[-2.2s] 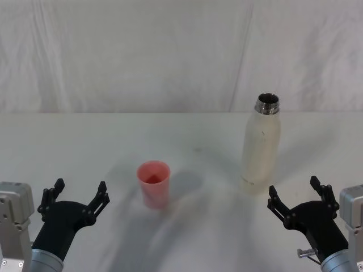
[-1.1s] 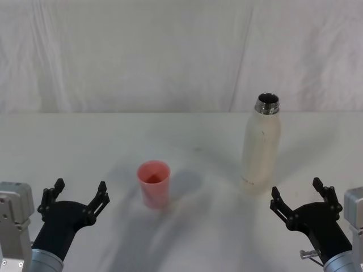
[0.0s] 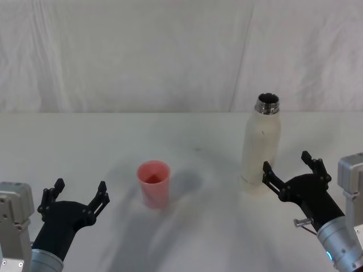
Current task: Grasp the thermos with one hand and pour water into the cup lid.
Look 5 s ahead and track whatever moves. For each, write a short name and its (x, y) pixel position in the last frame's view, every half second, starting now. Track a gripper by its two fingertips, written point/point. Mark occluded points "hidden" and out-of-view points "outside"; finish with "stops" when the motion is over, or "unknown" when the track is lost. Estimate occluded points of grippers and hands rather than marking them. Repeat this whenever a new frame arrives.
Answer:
robot's right gripper: (266, 156)/(303, 147) (252, 147)/(288, 136) (249, 142)/(284, 131) (249, 140)/(284, 130) (246, 140)/(281, 130) (244, 138)/(278, 130) (245, 135)/(279, 127) (242, 134)/(275, 127) stops

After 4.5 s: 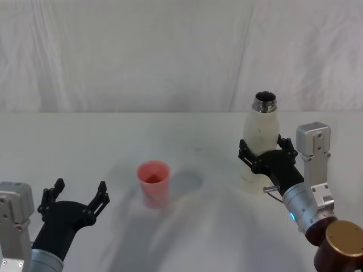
cream thermos bottle: (260, 146) (259, 145) (260, 140) (259, 125) (249, 120) (233, 135) (225, 141) (215, 140) (208, 135) (204, 131) (202, 129)
robot's right gripper: (241, 134)/(273, 128) (242, 134)/(273, 128) (239, 130)/(272, 120) (241, 116)/(274, 101) (230, 122)/(259, 99) (218, 141)/(242, 113) (209, 148)/(230, 119) (197, 148)/(213, 119) (192, 141)/(206, 112) (189, 137)/(201, 109) (186, 137)/(196, 109)

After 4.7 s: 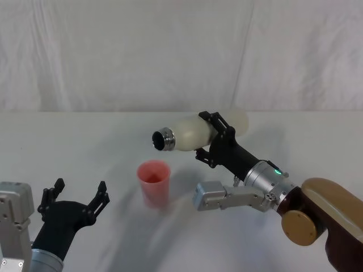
cream thermos bottle: (202, 130) (202, 128) (202, 127) (202, 125) (203, 123) (204, 122) (206, 121) (206, 121) (207, 122) (209, 124) (216, 122)
robot's right gripper: (187, 137)/(198, 109) (185, 138)/(195, 110) (184, 136)/(192, 109) (187, 132)/(194, 105) (189, 130)/(196, 104) (190, 130)/(197, 104) (191, 131)/(197, 105) (192, 130)/(198, 104) (193, 130)/(199, 104) (194, 131)/(203, 103) (197, 128)/(214, 100)

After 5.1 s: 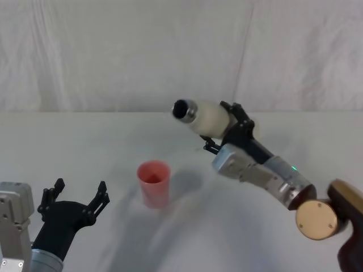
cream thermos bottle: (218, 122) (234, 125) (251, 128) (250, 132) (249, 137) (246, 138) (242, 135) (236, 139) (235, 141) (234, 142) (233, 144)
robot's right gripper: (199, 126)/(220, 97) (219, 116)/(249, 94) (231, 122)/(263, 107) (240, 121)/(274, 112) (239, 127)/(271, 119) (227, 127)/(259, 119) (223, 124)/(254, 116) (218, 128)/(248, 120) (216, 130)/(246, 122) (216, 132)/(246, 123) (215, 134)/(244, 125)

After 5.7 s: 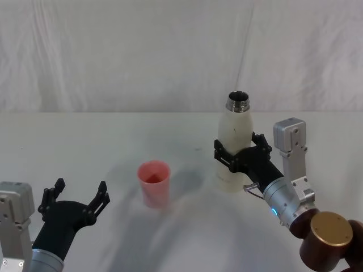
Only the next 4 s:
robot's right gripper: (215, 134)/(246, 125) (215, 134)/(246, 125) (220, 143)/(251, 134) (233, 150)/(265, 140) (264, 159)/(299, 151) (300, 158)/(337, 155) (283, 171)/(320, 165) (261, 175)/(297, 165) (259, 175)/(294, 165)

